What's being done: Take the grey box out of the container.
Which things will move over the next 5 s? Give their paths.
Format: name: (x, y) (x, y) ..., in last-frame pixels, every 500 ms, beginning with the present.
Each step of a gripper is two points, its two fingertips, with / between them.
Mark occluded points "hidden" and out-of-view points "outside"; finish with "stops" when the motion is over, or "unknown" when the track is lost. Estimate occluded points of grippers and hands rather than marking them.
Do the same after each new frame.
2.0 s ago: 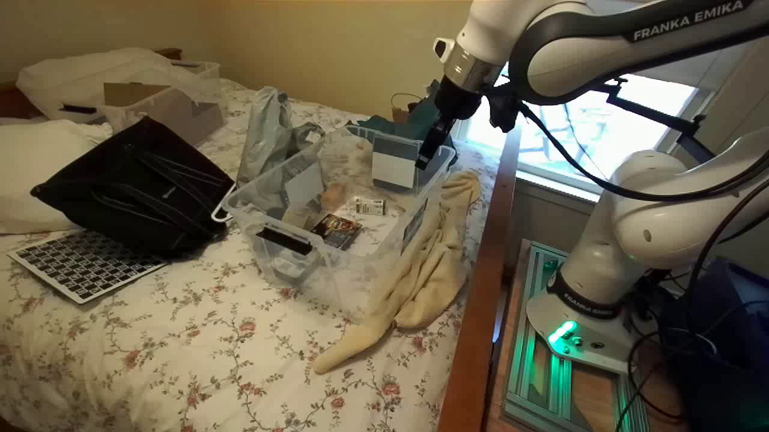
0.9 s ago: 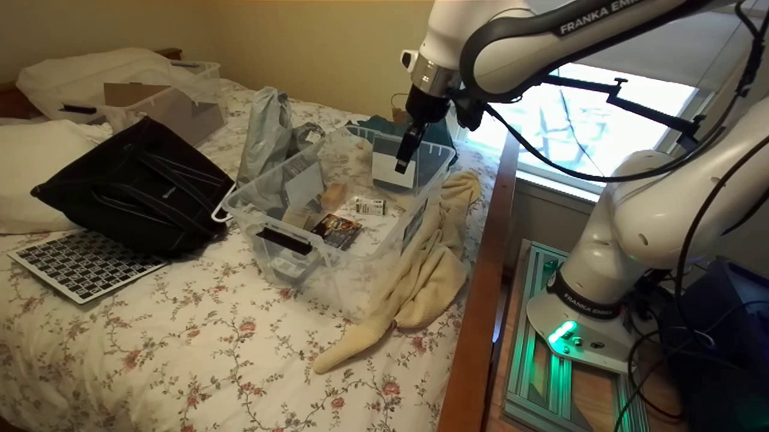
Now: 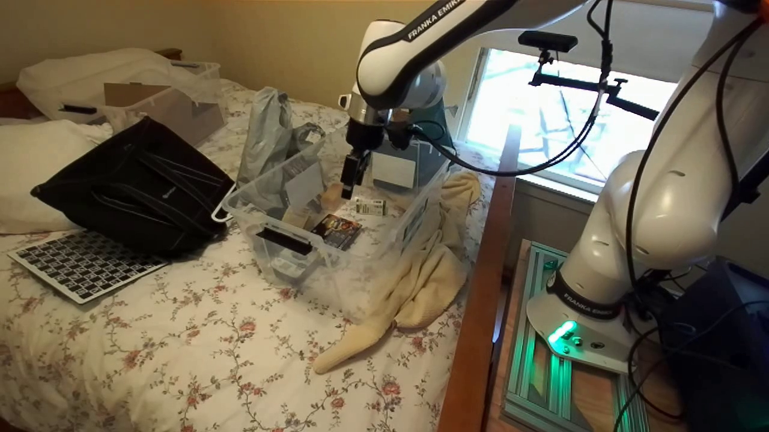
gripper: (357, 184)/(347, 197) (352, 186)/(342, 199) (348, 201)/(335, 211) (331, 213)/(316, 220) (326, 218)/(310, 225) (323, 227)/(306, 234) (314, 235)/(296, 242) (312, 243)/(294, 250) (306, 250)/(295, 254) (305, 252)/(294, 257) (302, 253)/(299, 253)

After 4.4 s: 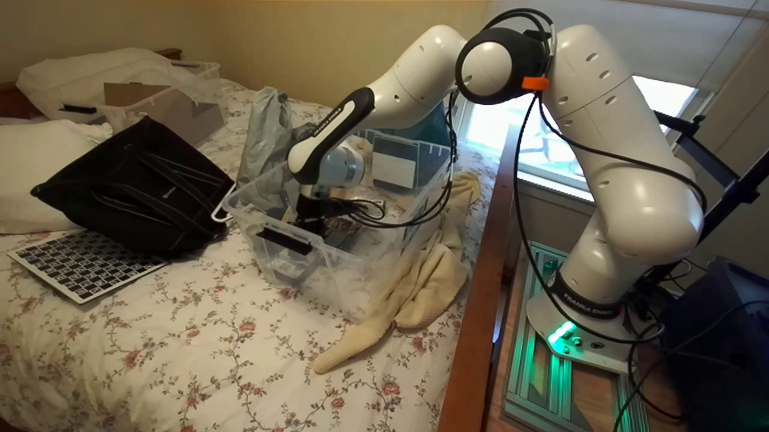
shiny grey box: (292, 263) (293, 262) (294, 261) (295, 256) (298, 243) (303, 230) (306, 213) (302, 196) (297, 184) (291, 174) (286, 168)
gripper: (306, 251)/(293, 256) (302, 253)/(299, 255) (302, 250)/(301, 251) (304, 246)/(303, 246) (311, 235)/(310, 234) (317, 222)/(316, 221) (319, 204)/(318, 204) (315, 186)/(314, 186) (311, 175)/(311, 175) (301, 164)/(301, 164) (301, 163)/(300, 162)

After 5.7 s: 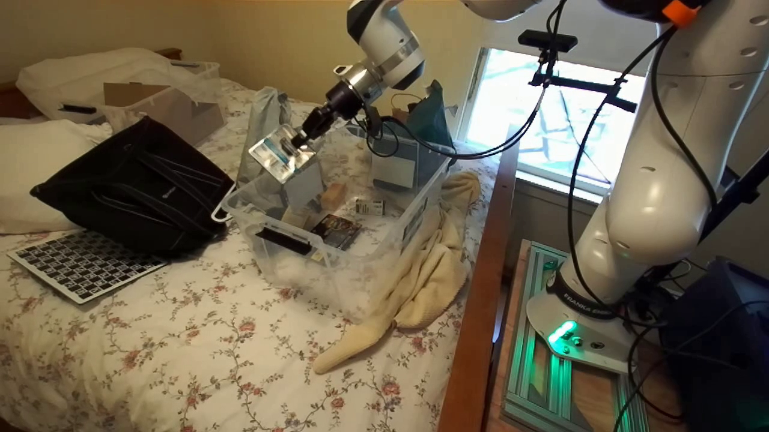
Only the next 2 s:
shiny grey box: (282, 154) (256, 138) (238, 144) (231, 208) (229, 244)
gripper: (296, 147)/(295, 146) (272, 133)/(271, 133) (253, 139)/(252, 139) (249, 140)/(242, 137) (255, 134)/(238, 129)

